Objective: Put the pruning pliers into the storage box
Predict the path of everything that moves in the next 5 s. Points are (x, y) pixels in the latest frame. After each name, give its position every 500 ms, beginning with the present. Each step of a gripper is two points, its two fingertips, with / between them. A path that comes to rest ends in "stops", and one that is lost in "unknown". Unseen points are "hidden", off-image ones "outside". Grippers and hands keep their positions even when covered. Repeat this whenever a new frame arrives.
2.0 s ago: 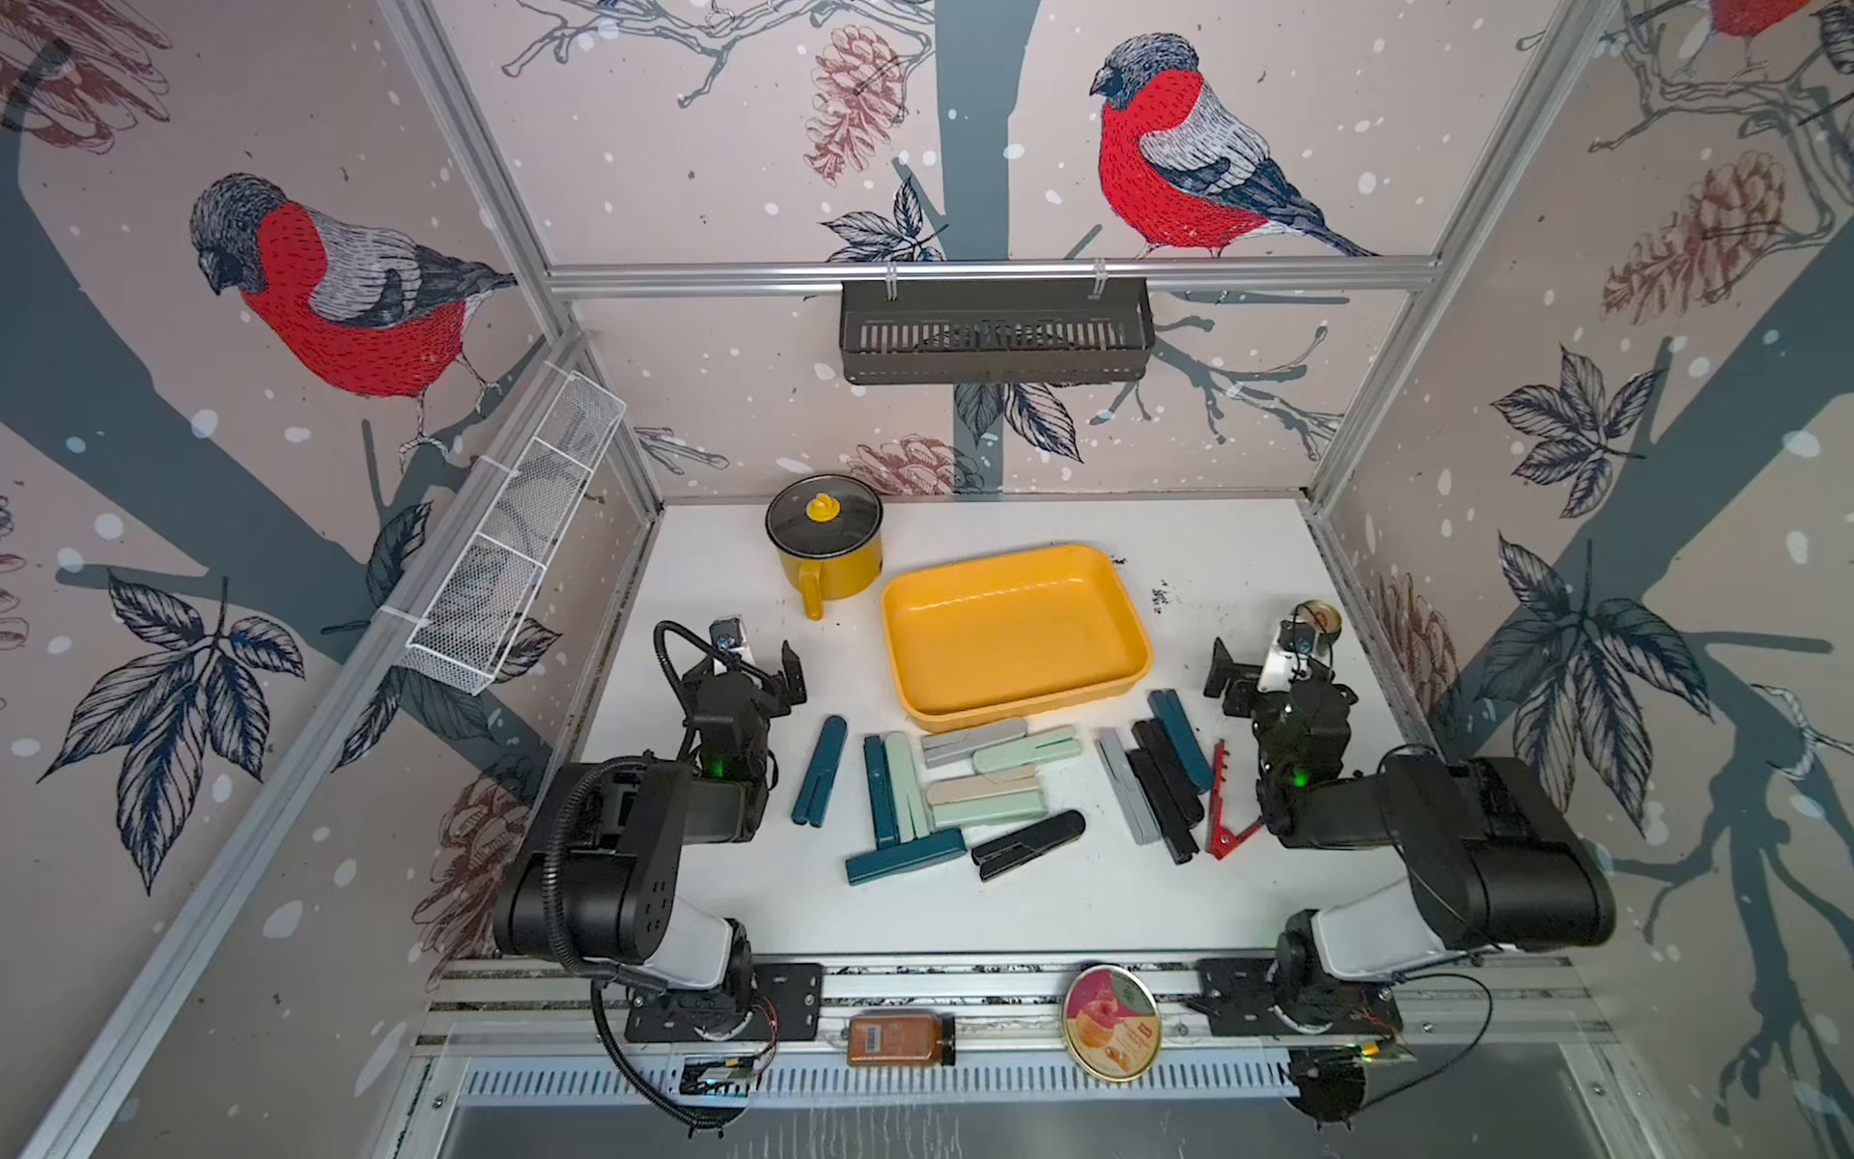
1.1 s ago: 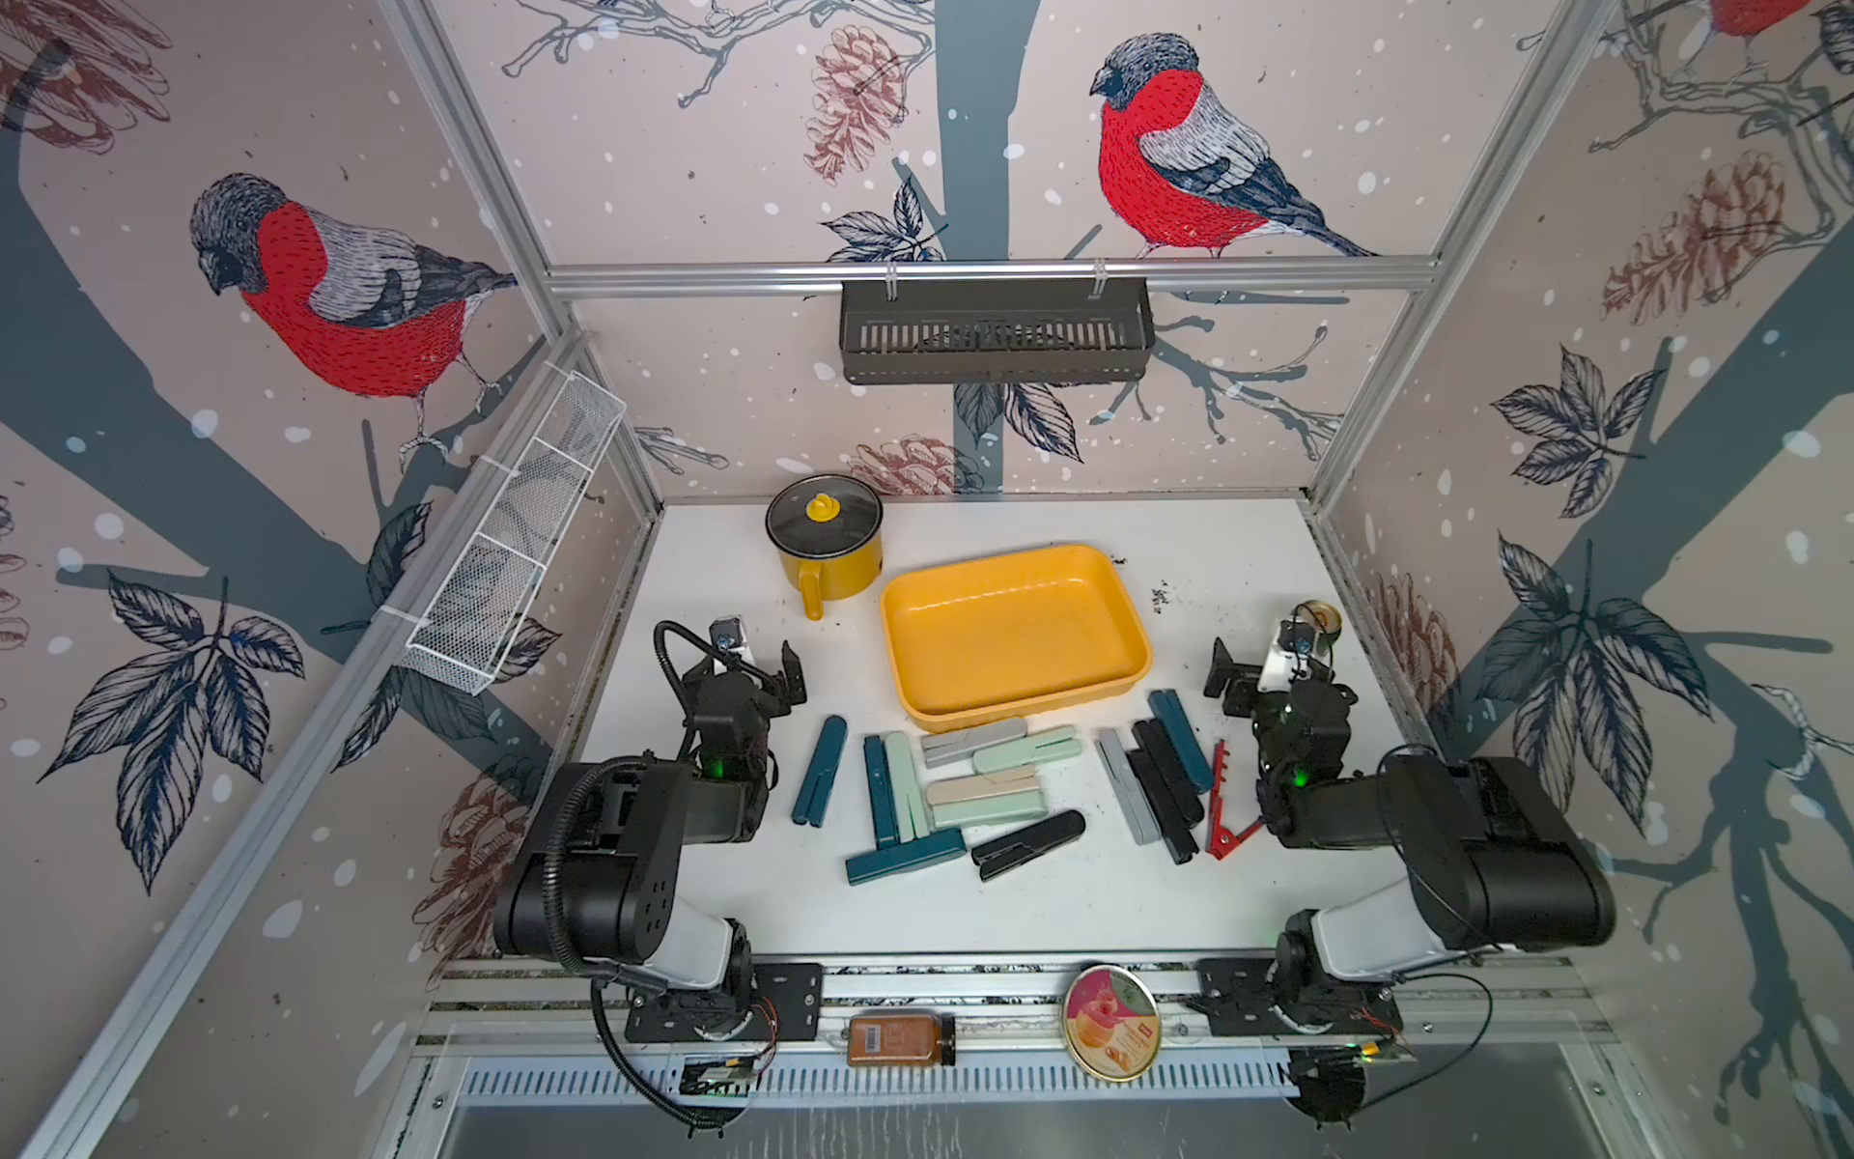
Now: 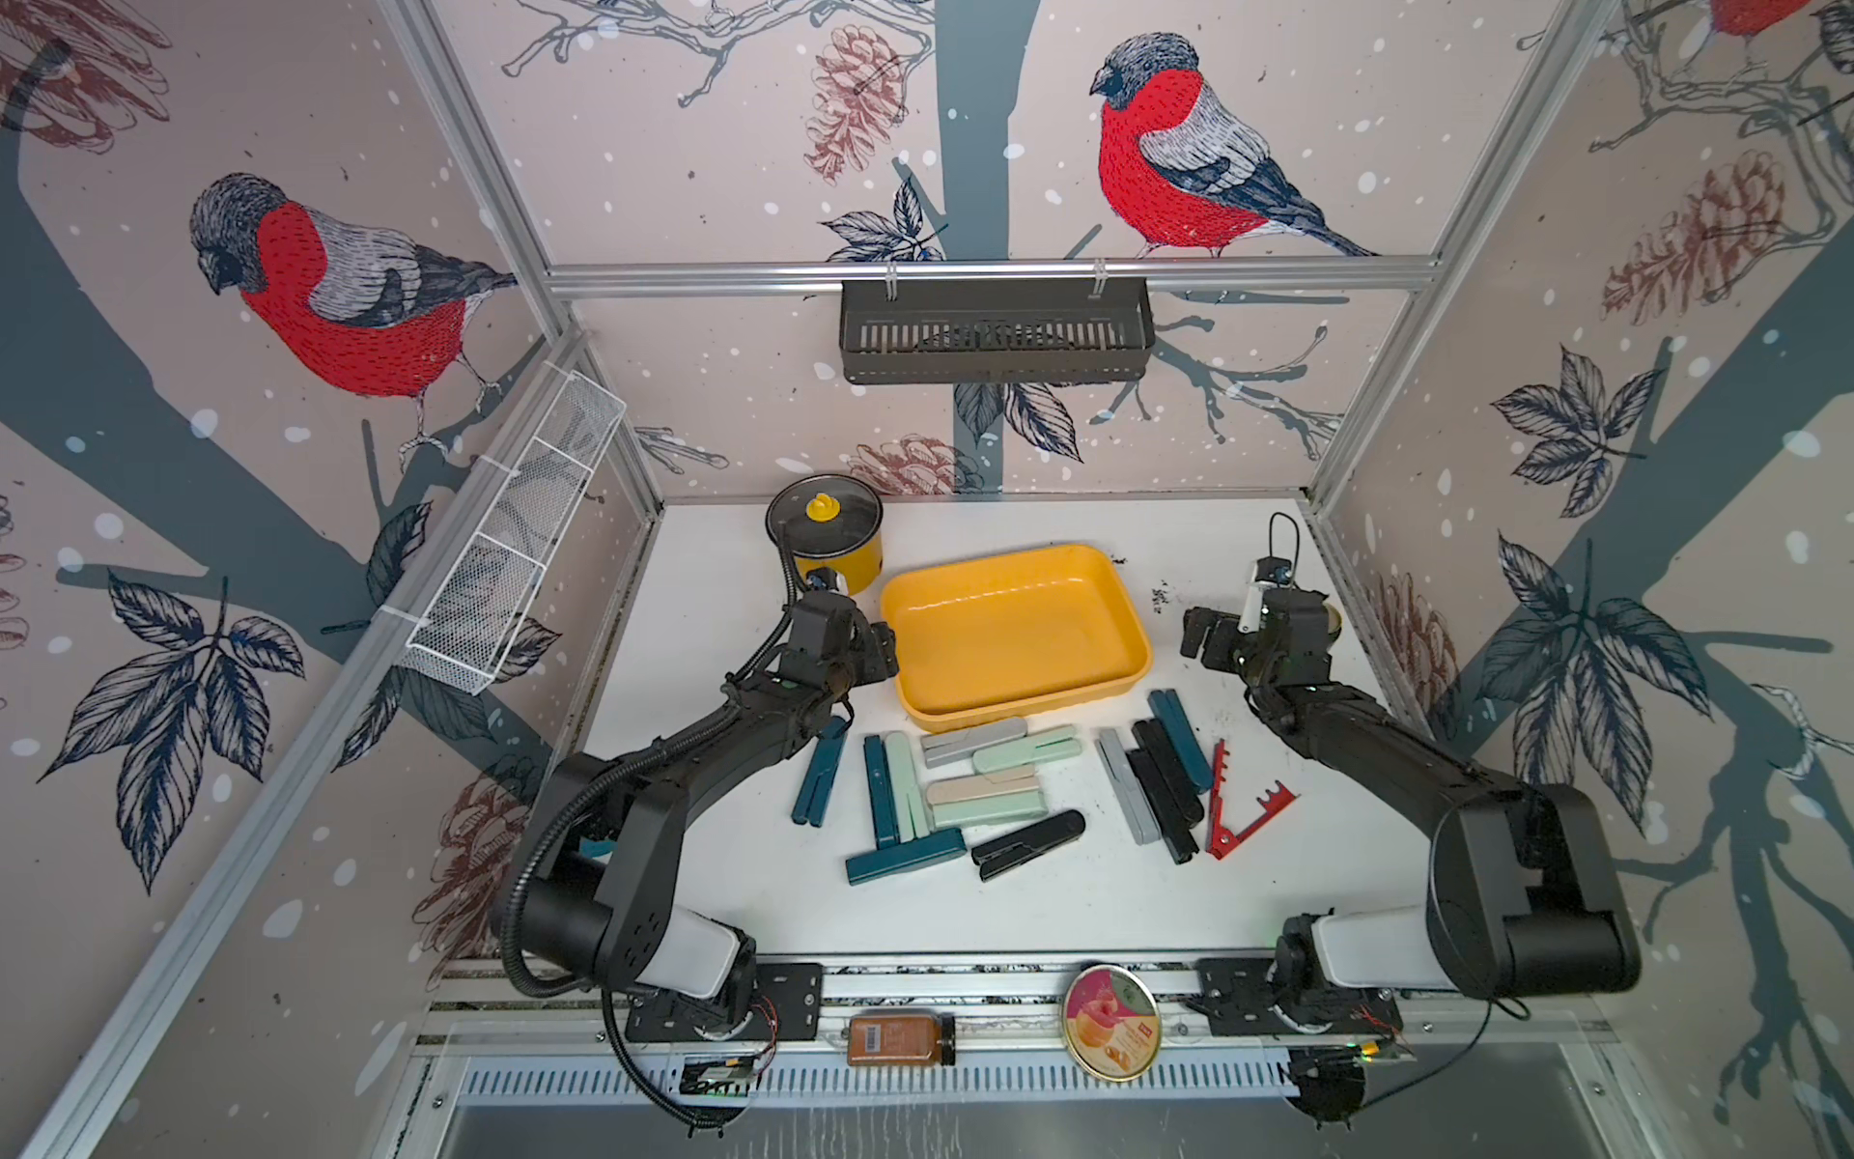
gray pruning pliers: (1127, 785) (1127, 785) (1127, 785) (1127, 785) (1127, 785) (1127, 785) (1127, 785) (1125, 785) (1117, 782) (1112, 765) (1098, 710)
robot's left gripper: (846, 645)/(892, 635) (882, 645)/(911, 637) (898, 625)/(923, 617) (900, 596)/(925, 588) (880, 587)/(932, 572) (862, 582)/(921, 566) (861, 590)/(919, 574) stops
robot's right gripper: (1188, 616)/(1255, 630) (1187, 638)/(1253, 654) (1156, 680)/(1207, 686) (1123, 745)/(1164, 747) (1113, 767)/(1150, 766) (1103, 778)/(1141, 776) (1109, 789)/(1145, 787) (1106, 800)/(1139, 797) (1107, 794)/(1129, 792) (1104, 776)/(1123, 774) (1089, 719)/(1108, 718)

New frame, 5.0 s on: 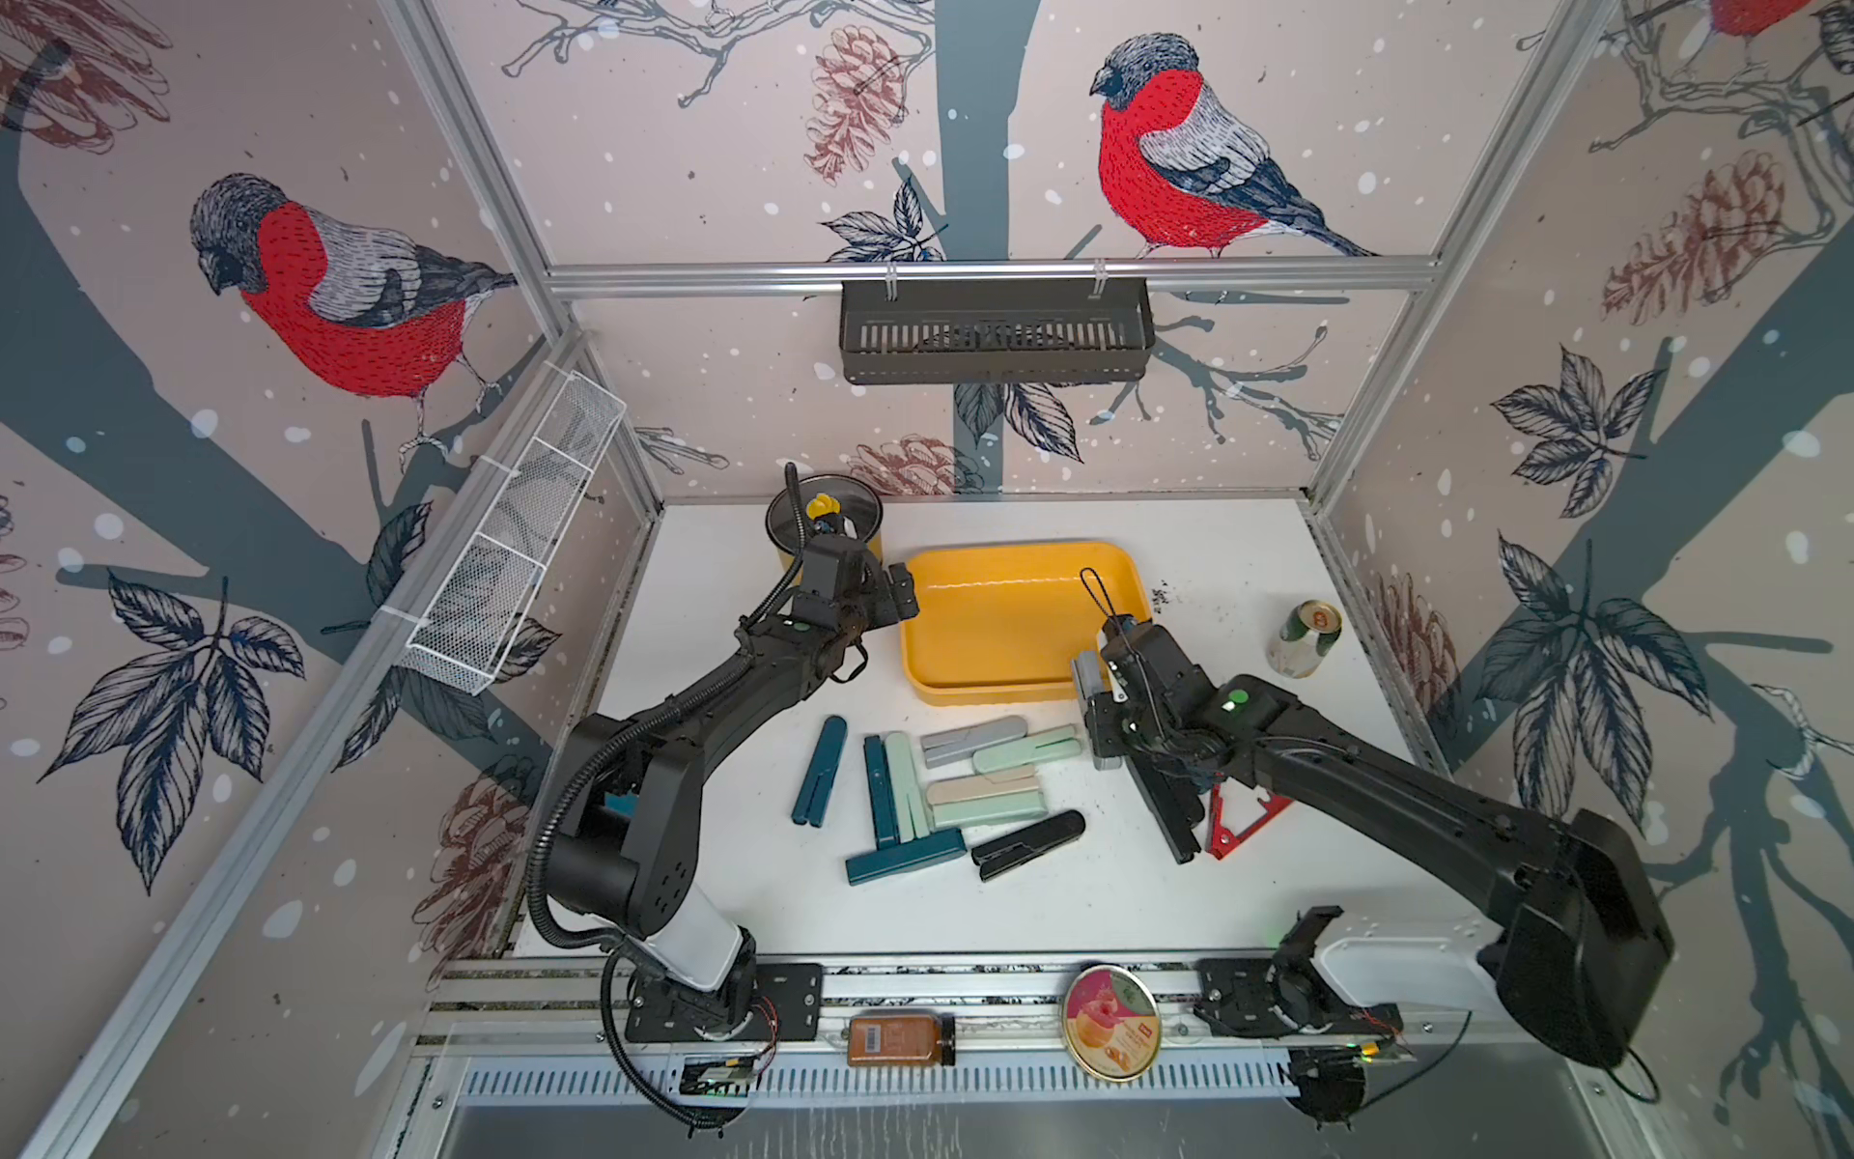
gray pruning pliers: (1098, 710) (1118, 637) (1110, 619) stops
robot's left gripper: (850, 595)/(909, 579) (849, 606)/(908, 590) (845, 603)/(905, 587) (833, 609)/(895, 593) (826, 607)/(889, 590) (820, 609)/(884, 592) (807, 653)/(870, 634) (813, 717)/(873, 696) (842, 767)/(898, 751) (843, 787)/(889, 774) (848, 803)/(888, 792)
robot's right gripper: (1089, 719)/(1108, 718) (1111, 646)/(1130, 646) (1103, 613)/(1120, 612) (1106, 617)/(1123, 616) (1104, 626)/(1121, 625) (1096, 622)/(1133, 620) (1098, 594)/(1153, 594) (1113, 591)/(1178, 592) (1134, 593)/(1201, 597) (1140, 599)/(1207, 602) (1150, 598)/(1218, 603)

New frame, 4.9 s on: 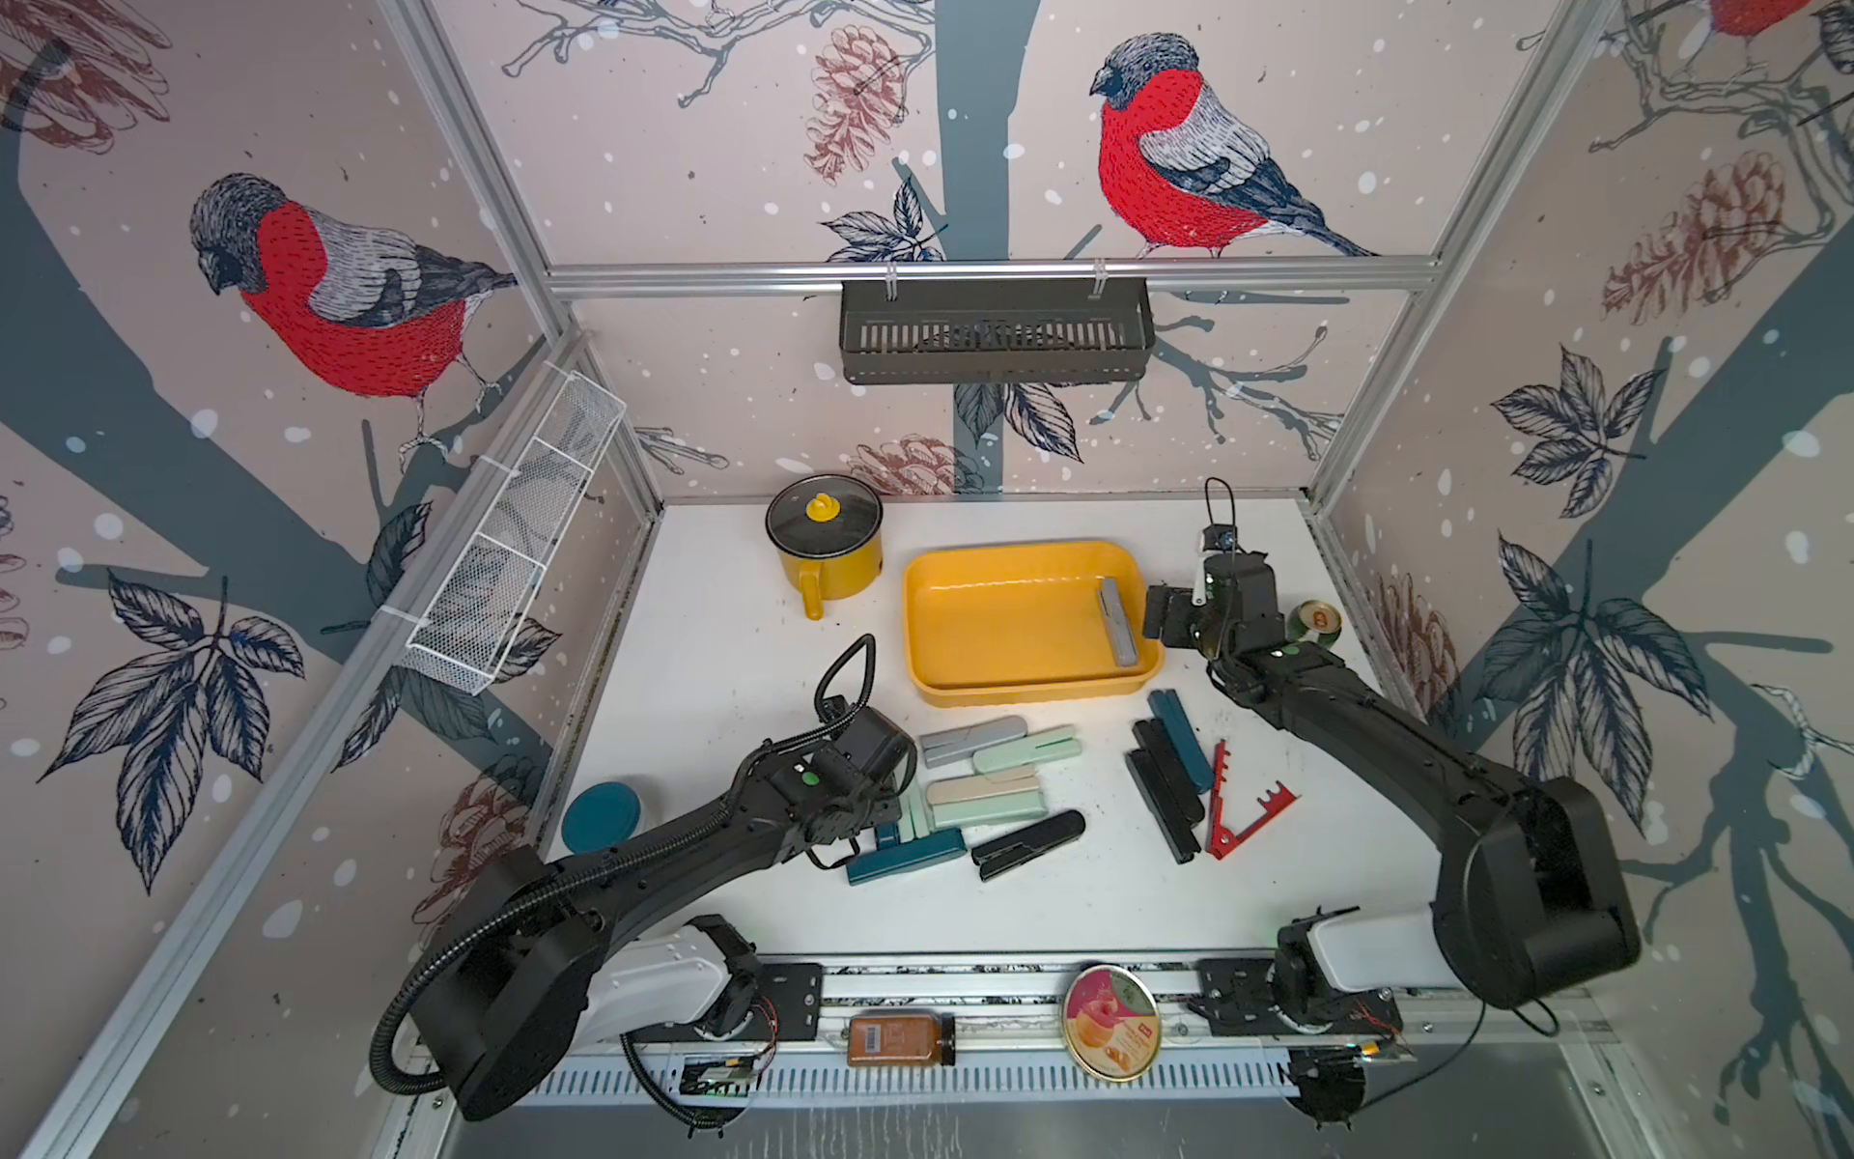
narrow teal pruning pliers: (881, 788) (881, 788) (881, 788) (881, 788) (881, 788) hidden hidden hidden hidden hidden (941, 629)
robot's left gripper: (847, 801)/(888, 791) (850, 800)/(891, 791) (855, 805)/(891, 797) (857, 808)/(887, 802) (863, 809)/(882, 806) (863, 793)/(883, 789) (861, 753)/(882, 749) (872, 702)/(893, 699) (908, 642)/(928, 641) (943, 617)/(961, 617) (943, 633)/(961, 633)

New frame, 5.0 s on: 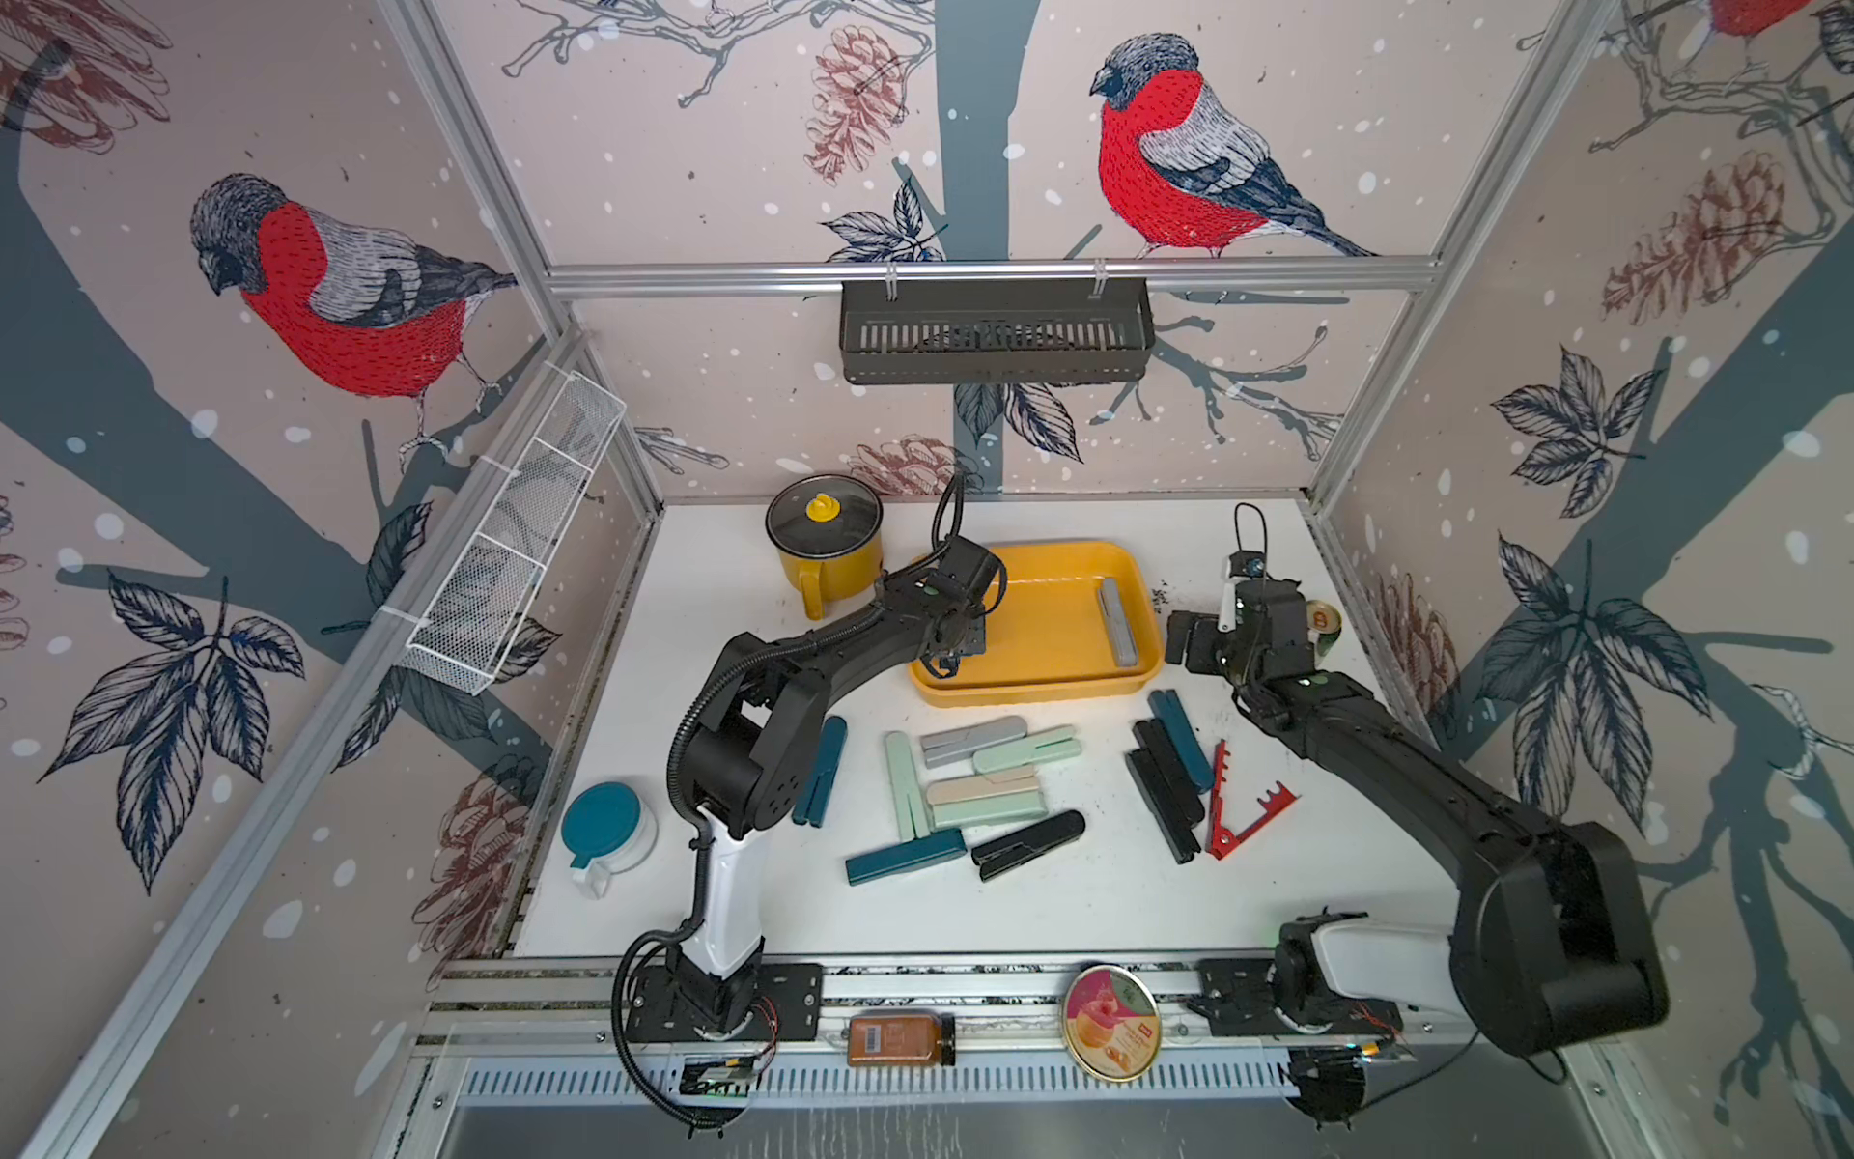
robot's left gripper: (943, 633)/(961, 633) (939, 641)/(956, 641) (934, 646)/(951, 646) (928, 645)/(954, 645) (926, 621)/(970, 620) (905, 609)/(974, 607) (828, 608)/(898, 591) (782, 631)/(850, 603) (772, 638)/(840, 608) (764, 644)/(831, 612) (759, 650)/(826, 617)
robot's right gripper: (1172, 621)/(1242, 629) (1183, 630)/(1253, 639) (1190, 630)/(1260, 641) (1190, 629)/(1260, 640) (1176, 628)/(1244, 633) (1080, 669)/(1137, 637) (971, 779)/(994, 716) (922, 862)/(924, 802) (919, 884)/(917, 832) (910, 883)/(908, 846) (903, 886)/(900, 849)

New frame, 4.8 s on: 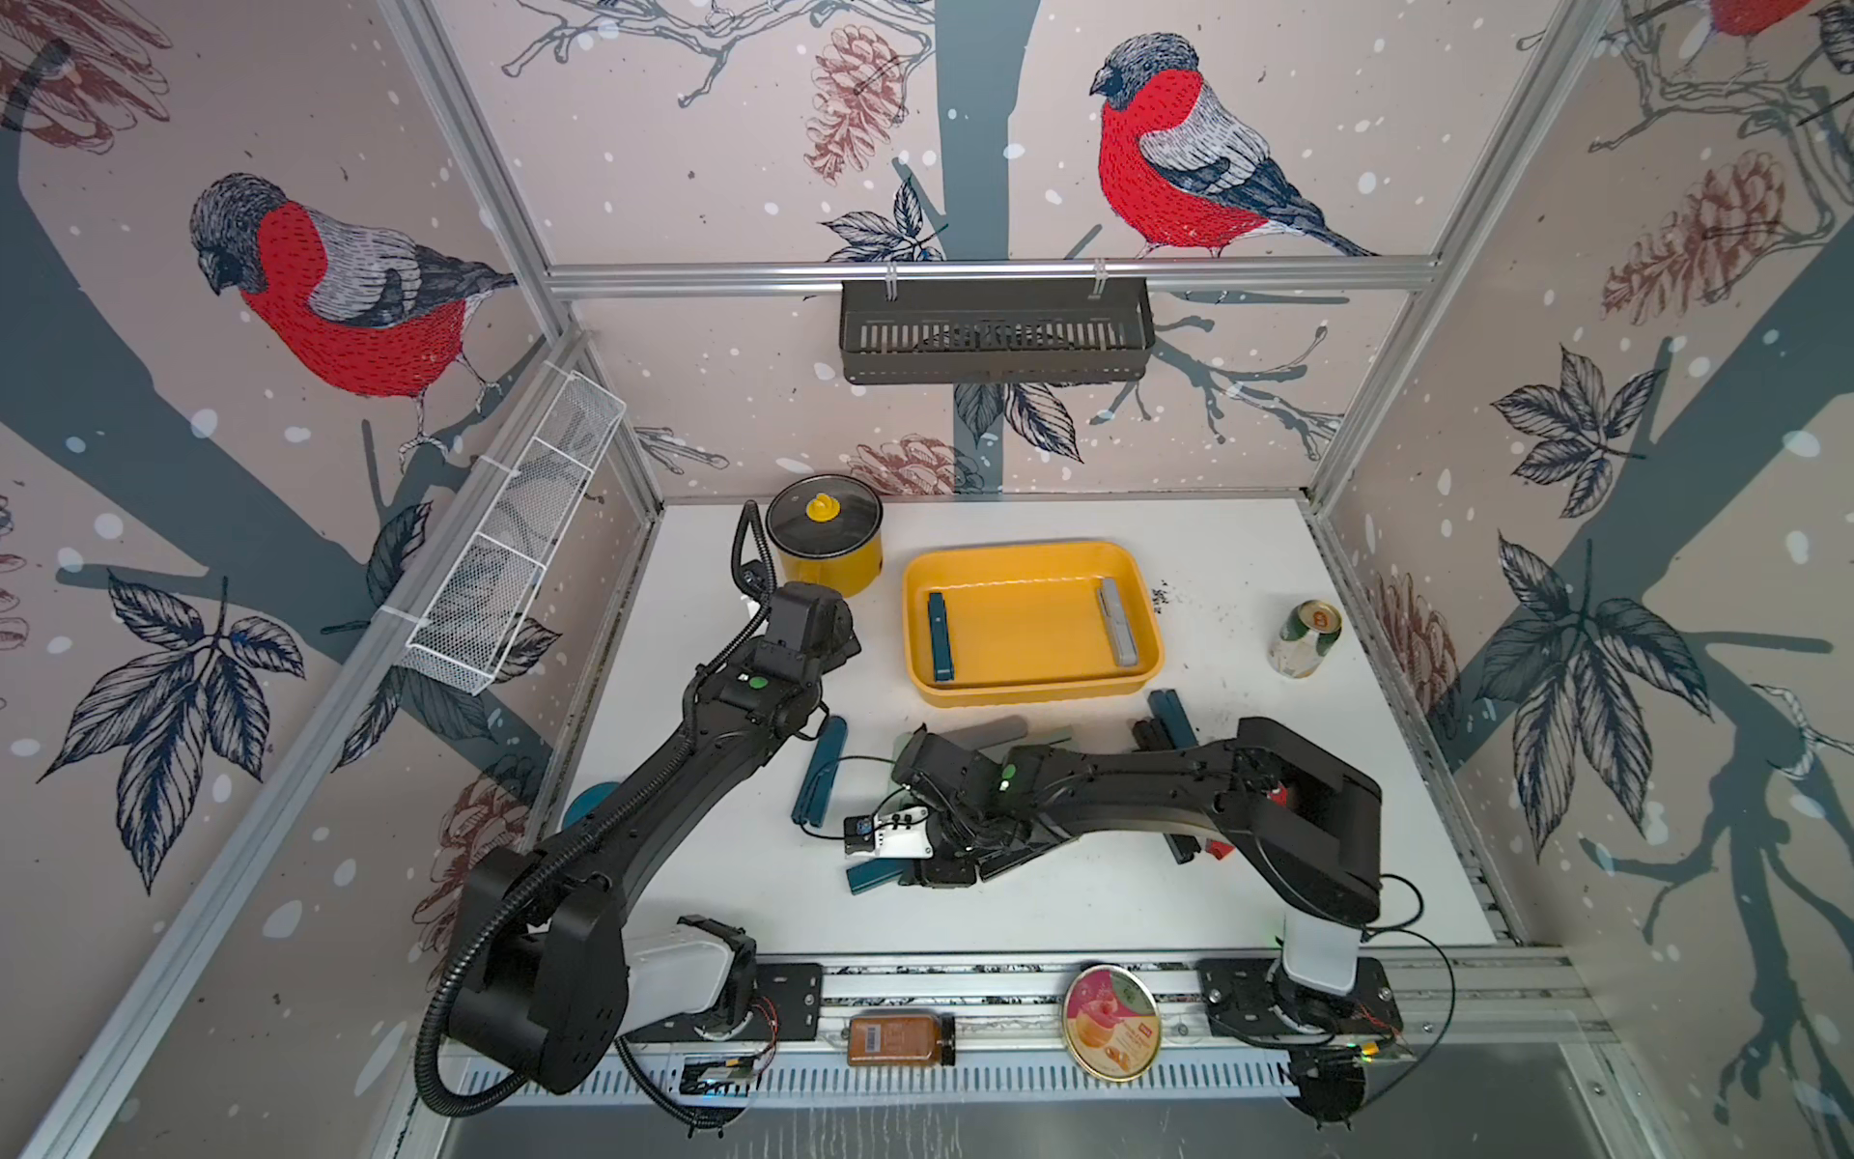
teal pruning pliers: (904, 861) (904, 861) (904, 862) (902, 858) (899, 849) (902, 825) (919, 747) (947, 647) (968, 585) (977, 612) (979, 628)
robot's left gripper: (760, 649)/(828, 617) (757, 652)/(824, 619) (759, 655)/(826, 622) (758, 656)/(825, 623) (752, 663)/(819, 628) (749, 659)/(815, 624) (745, 661)/(811, 627) (761, 660)/(827, 628) (802, 658)/(863, 631) (819, 656)/(878, 632) (820, 652)/(880, 628)
robot's right gripper: (906, 887)/(903, 849) (907, 886)/(903, 844) (931, 887)/(927, 846) (924, 871)/(923, 848) (921, 867)/(919, 842) (922, 848)/(922, 824) (929, 775)/(935, 752) (955, 657)/(968, 644) (961, 609)/(979, 605) (974, 637)/(992, 634) (974, 650)/(991, 647)

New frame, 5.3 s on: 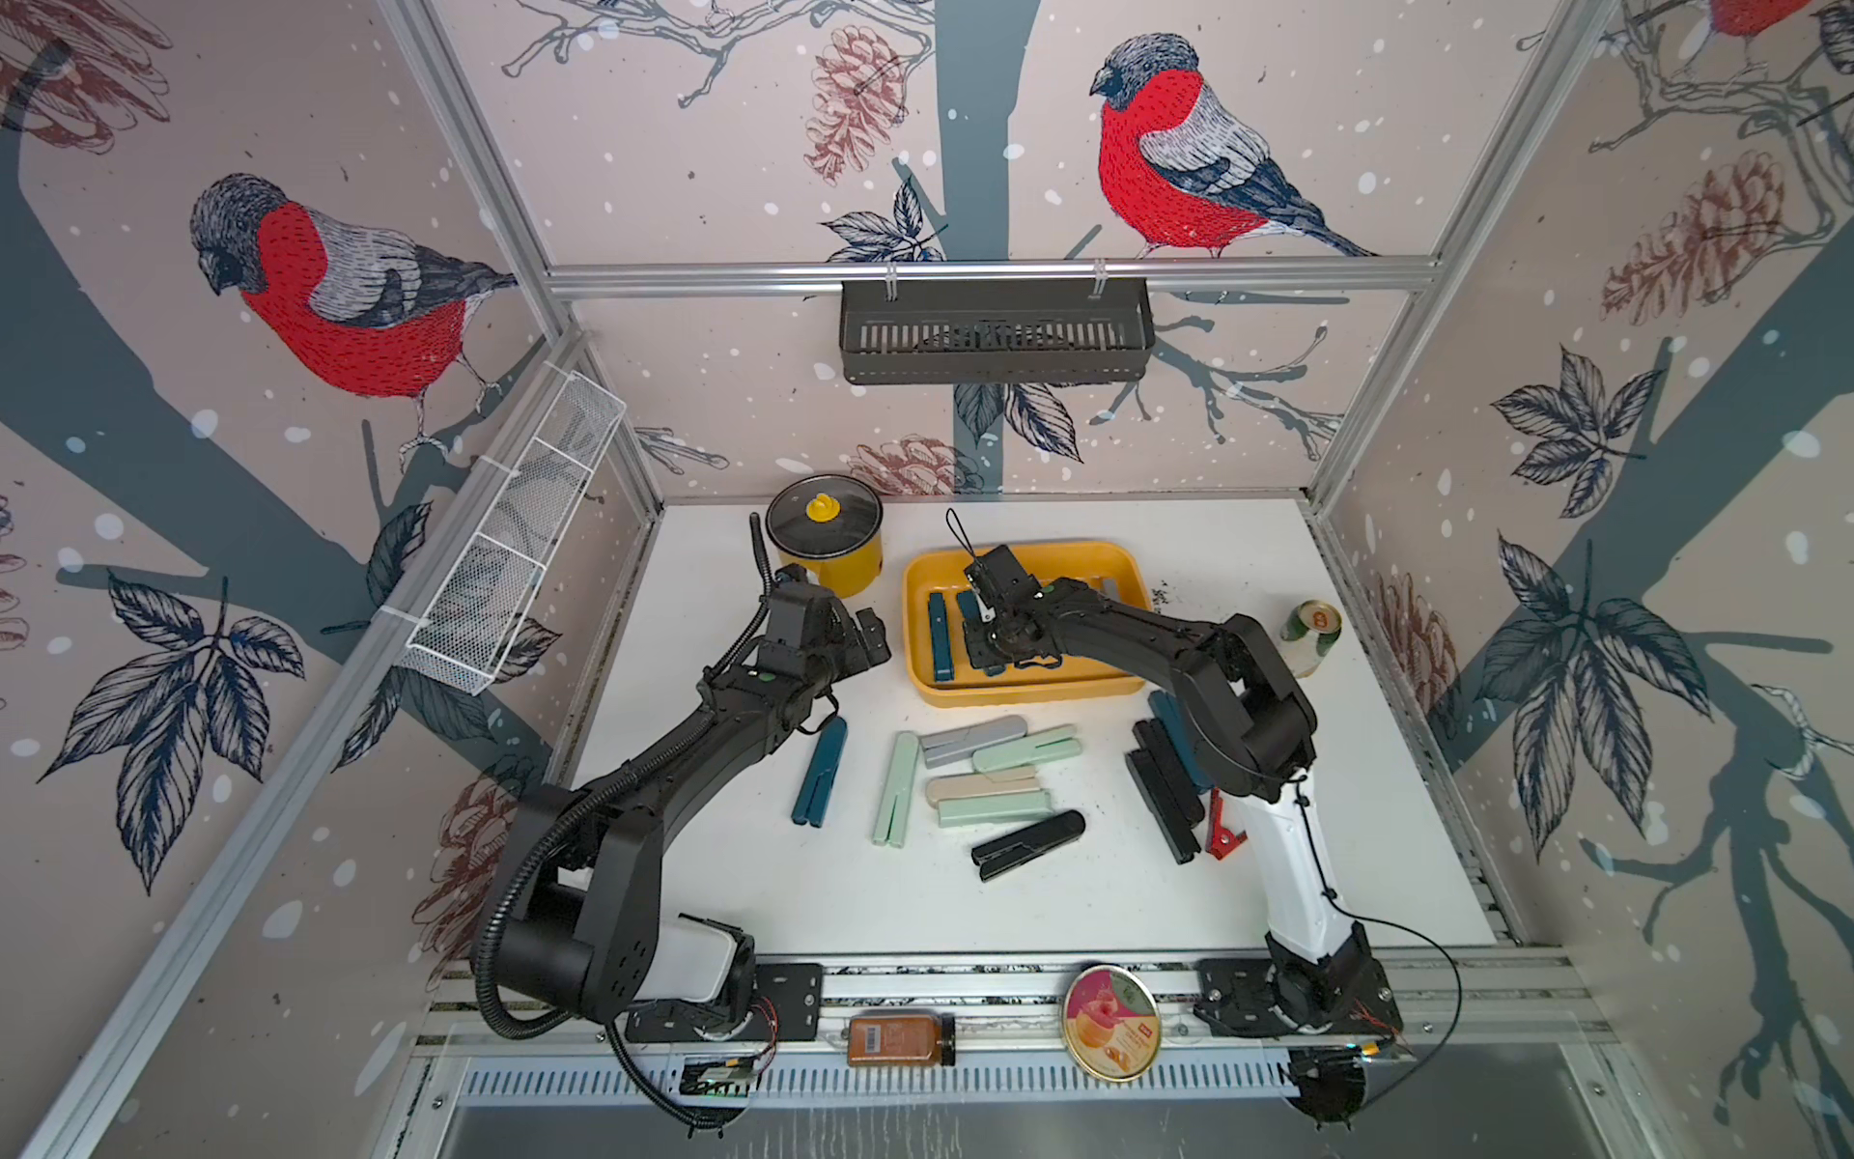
robot's left gripper: (821, 650)/(881, 626) (819, 648)/(878, 624) (819, 649)/(879, 625) (819, 649)/(878, 625) (818, 649)/(878, 625) (817, 653)/(877, 629) (829, 666)/(892, 646) (917, 677)/(981, 692) (1004, 738)/(1037, 775) (1017, 786)/(1035, 817) (1011, 799)/(1023, 821)
robot's right gripper: (968, 650)/(995, 645) (972, 635)/(1009, 634) (951, 639)/(996, 644) (934, 631)/(977, 640) (926, 618)/(970, 627) (916, 627)/(960, 636) (949, 608)/(995, 614) (1018, 597)/(1068, 600) (1076, 592)/(1128, 600) (1105, 594)/(1158, 605) (1106, 597)/(1159, 609)

